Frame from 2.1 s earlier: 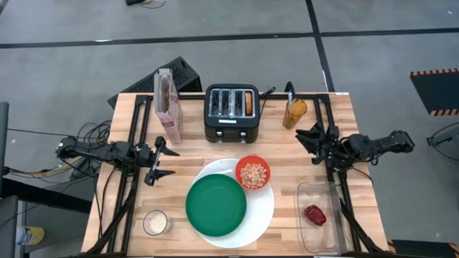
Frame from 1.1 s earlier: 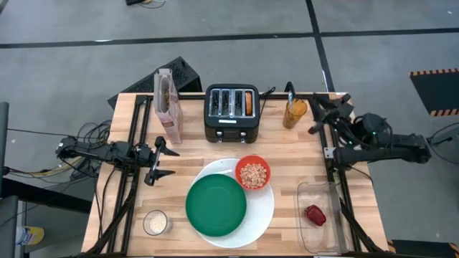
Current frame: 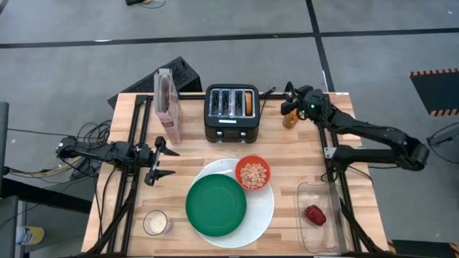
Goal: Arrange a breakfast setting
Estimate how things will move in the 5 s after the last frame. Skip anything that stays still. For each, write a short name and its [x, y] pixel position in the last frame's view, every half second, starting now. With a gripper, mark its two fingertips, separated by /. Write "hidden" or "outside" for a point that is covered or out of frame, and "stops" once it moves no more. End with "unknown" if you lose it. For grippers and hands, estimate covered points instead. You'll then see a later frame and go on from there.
spoon with blue handle: [290, 108] [290, 108] [290, 108] [290, 108] [291, 107] [295, 105] [297, 103] [295, 116] [291, 140] [286, 163] [281, 181]
robot's right gripper: [283, 94]/[294, 90] [281, 98]/[292, 95] [285, 96]/[291, 95] [287, 96]/[289, 95] [290, 91]/[293, 90] [301, 85]/[303, 84] [311, 82]/[314, 81] [300, 92]/[301, 91] [289, 115]/[289, 114] [281, 143]/[280, 142] [272, 159]/[272, 159]

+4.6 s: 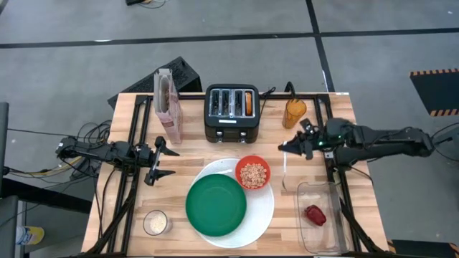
spoon with blue handle: [285, 168] [280, 184] [275, 201] [271, 209] [269, 206] [266, 202] [265, 195] [270, 194] [269, 202] [264, 205] [261, 204]
robot's right gripper: [279, 149]/[278, 148] [271, 163]/[272, 163] [268, 180]/[270, 180] [267, 190]/[269, 191] [266, 191]/[267, 193] [257, 183]/[258, 183] [255, 188]/[255, 185] [265, 199]/[262, 195] [264, 215]/[261, 212] [260, 220]/[257, 218] [260, 222]/[256, 219]

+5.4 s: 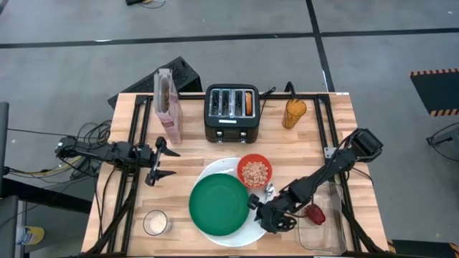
robot's right gripper: [258, 224]/[255, 221] [259, 225]/[253, 221] [259, 220]/[252, 213] [276, 197]/[270, 188] [292, 167]/[295, 158] [308, 173]/[315, 166] [313, 194]/[322, 185] [310, 210]/[323, 199] [310, 218]/[322, 206] [308, 219]/[321, 208] [310, 219]/[320, 210]

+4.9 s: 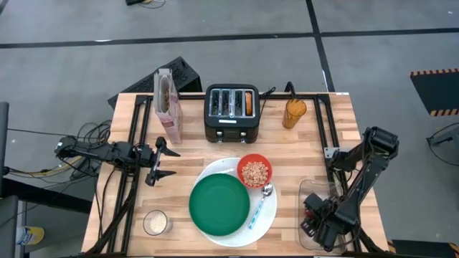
dark red apple: [315, 214] [311, 198] [293, 172] [266, 166] [247, 178] [238, 190] [235, 201] [235, 205] stops
robot's right gripper: [309, 218]/[320, 209] [306, 202]/[315, 194] [290, 177]/[294, 167] [263, 170]/[267, 157] [244, 187]/[248, 173] [234, 199]/[237, 185] [233, 211]/[234, 196] [234, 215]/[235, 200] [236, 214]/[236, 198] stops

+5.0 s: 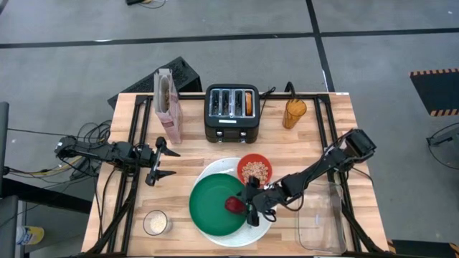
robot's right gripper: [235, 212]/[237, 195] [230, 184]/[234, 170] [237, 126]/[245, 120] [248, 91]/[260, 89] [244, 97]/[257, 93] [242, 102]/[255, 98] [243, 102]/[253, 99] [245, 101]/[251, 99] [248, 100]/[251, 100] [248, 96]/[250, 95] [245, 93]/[248, 92]

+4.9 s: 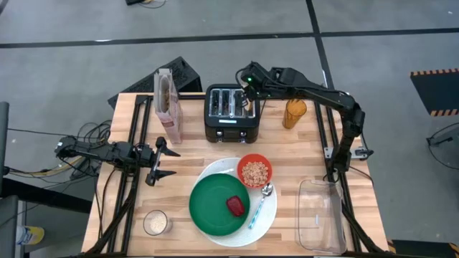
bagel half: [247, 97] [238, 110] [240, 120] [257, 123] [275, 126] [254, 149] [236, 170] [225, 183] [219, 189] [216, 193] [216, 194]
robot's right gripper: [246, 93]/[248, 92] [239, 103]/[241, 102] [243, 115]/[244, 113] [260, 118]/[260, 115] [282, 123]/[282, 120] [262, 143]/[262, 140] [240, 164]/[240, 161] [230, 178]/[230, 176] [224, 182]/[223, 180] [220, 186]/[220, 185] [219, 187]/[219, 185]

